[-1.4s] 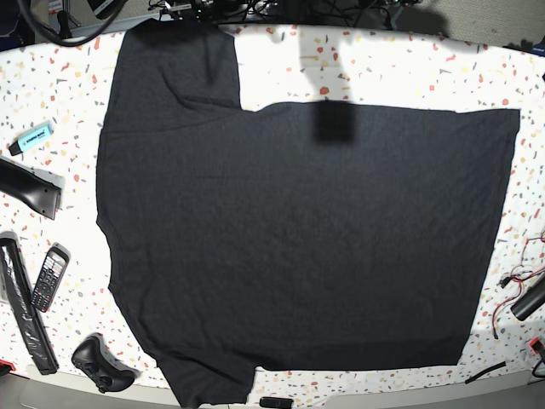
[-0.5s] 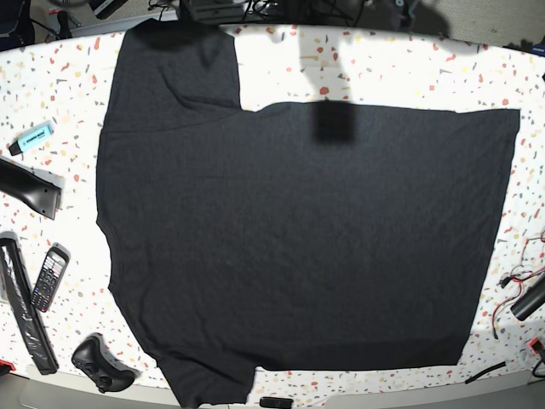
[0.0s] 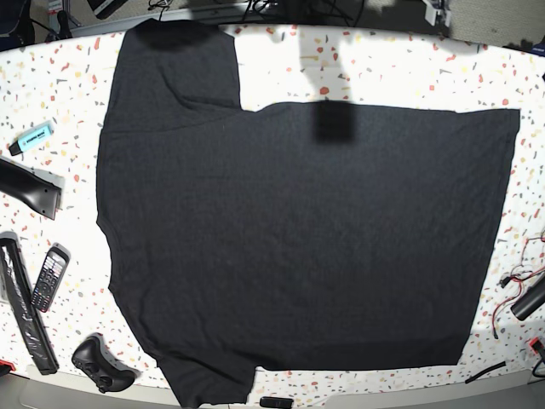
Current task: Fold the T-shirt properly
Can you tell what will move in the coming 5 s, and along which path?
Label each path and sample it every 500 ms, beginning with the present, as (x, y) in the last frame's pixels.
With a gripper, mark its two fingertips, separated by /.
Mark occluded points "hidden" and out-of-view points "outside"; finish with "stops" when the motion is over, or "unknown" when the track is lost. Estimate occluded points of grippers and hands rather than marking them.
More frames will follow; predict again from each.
black T-shirt: (284, 225) (284, 225) (284, 225) (284, 225) (284, 225) (284, 226) (285, 227) (286, 227) (285, 230) (277, 242) (272, 249)
robot's left gripper: (414, 12)/(406, 11) (455, 21)/(446, 18) (485, 79)/(476, 72) (493, 121)/(480, 103) (478, 128)/(470, 111) (484, 133)/(477, 116) (483, 131)/(478, 118) (483, 131)/(477, 119) (483, 130)/(477, 119) (465, 163)/(459, 153) (462, 160)/(456, 152)
robot's right gripper: outside outside outside/(165, 2) (102, 68)/(90, 79) (87, 74)/(75, 84) (87, 74)/(75, 84) (87, 74)/(75, 84) (103, 86)/(90, 97) (103, 85)/(90, 96) (109, 66)/(95, 76) (109, 71)/(95, 80)

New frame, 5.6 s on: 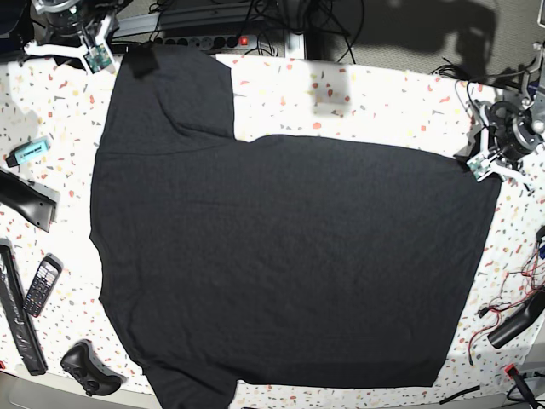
robot's left gripper: (472, 158)/(467, 149) (477, 161)/(471, 149) (502, 181)/(495, 167) (497, 185)/(491, 171) (493, 180)/(487, 164) (503, 197)/(493, 183) (468, 190)/(456, 179) (474, 189)/(463, 177) (478, 172)/(470, 157) (483, 169)/(477, 152) (481, 161)/(475, 145)

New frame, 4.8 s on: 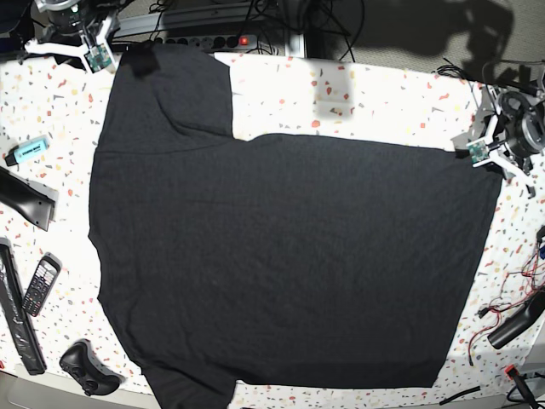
robot's left gripper: (479, 169)/(474, 152) (479, 167)/(473, 152) (484, 177)/(477, 163) (482, 179)/(473, 165) (468, 193)/(457, 180) (468, 208)/(455, 196) (476, 236)/(461, 227) (455, 256)/(440, 248) (464, 279)/(449, 276) (463, 266)/(449, 263) (483, 216)/(469, 208)
robot's right gripper: (108, 71)/(94, 80) (107, 77)/(93, 86) (106, 78)/(92, 87) (106, 78)/(92, 87) (106, 60)/(93, 69) (111, 60)/(97, 70) (112, 109)/(97, 117) (111, 148)/(96, 155) (106, 167)/(92, 172) (113, 172)/(99, 177) (122, 145)/(107, 151)

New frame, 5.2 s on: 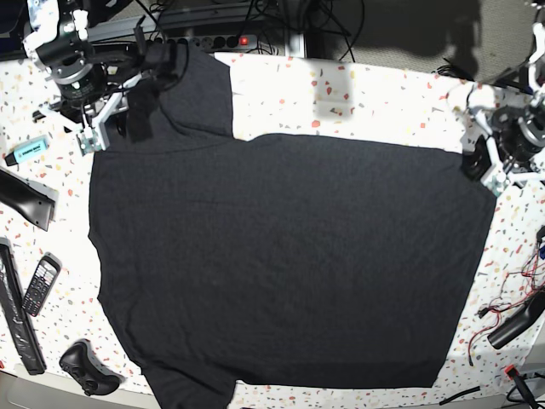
robot's left gripper: (481, 193)/(468, 182) (487, 177)/(479, 161) (482, 177)/(475, 161) (478, 175)/(470, 158) (473, 177)/(464, 161) (478, 188)/(469, 172) (484, 178)/(475, 162) (490, 173)/(481, 157) (490, 185)/(482, 173) (481, 169)/(480, 168) (479, 169)/(479, 168)
robot's right gripper: (122, 146)/(107, 152) (122, 146)/(107, 152) (117, 147)/(102, 153) (116, 148)/(101, 154) (116, 148)/(101, 155) (116, 149)/(101, 155) (116, 149)/(101, 155) (116, 149)/(101, 155) (116, 148)/(101, 154) (110, 150)/(95, 156) (112, 125)/(89, 145)

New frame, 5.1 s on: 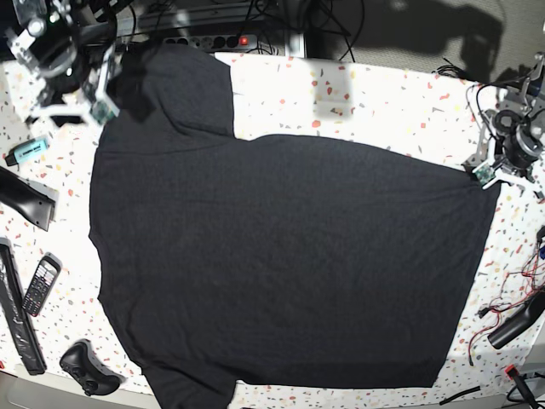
robot's left gripper: (477, 168)/(477, 167) (462, 170)/(462, 169) (465, 170)/(464, 169) (465, 171)/(464, 170) (464, 171)/(463, 171) (463, 171)/(462, 171) (462, 172)/(462, 171) (449, 175)/(449, 174) stops
robot's right gripper: (114, 109)/(93, 130) (104, 92)/(87, 116) (85, 104)/(74, 128) (116, 96)/(107, 118) (119, 110)/(110, 132) (92, 106)/(83, 128) (60, 140)/(50, 162) (106, 134)/(96, 156) (101, 122)/(93, 142) (122, 137)/(112, 156) (143, 149)/(133, 168)

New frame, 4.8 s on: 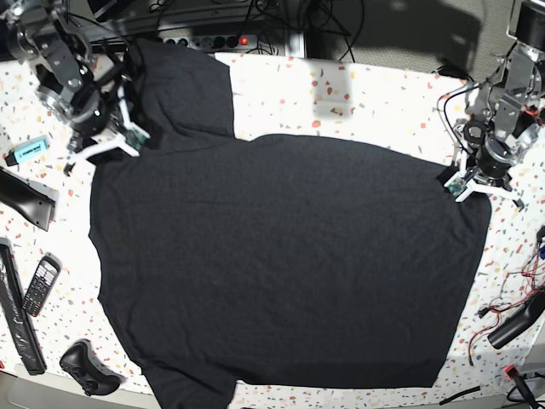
black T-shirt: (269, 249) (269, 250) (269, 249) (268, 238) (268, 216) (268, 208) (266, 240) (264, 251) (264, 254) stops
robot's left gripper: (447, 177)/(446, 176) (447, 176)/(446, 176) (442, 176)/(442, 175) (467, 141)/(466, 140) (493, 128)/(493, 128) (504, 152)/(503, 151) (494, 194)/(493, 193) (475, 228)/(474, 227) (481, 250)/(480, 250) (478, 252)/(477, 252) (495, 254)/(482, 251)
robot's right gripper: (134, 144)/(124, 164) (141, 143)/(133, 160) (127, 166)/(127, 166) (89, 141)/(89, 141) (93, 90)/(93, 91) (97, 129)/(96, 129) (68, 197)/(67, 198) (79, 223)/(79, 224) (89, 228)/(88, 228) (87, 234)/(86, 235) (76, 246)/(63, 249)

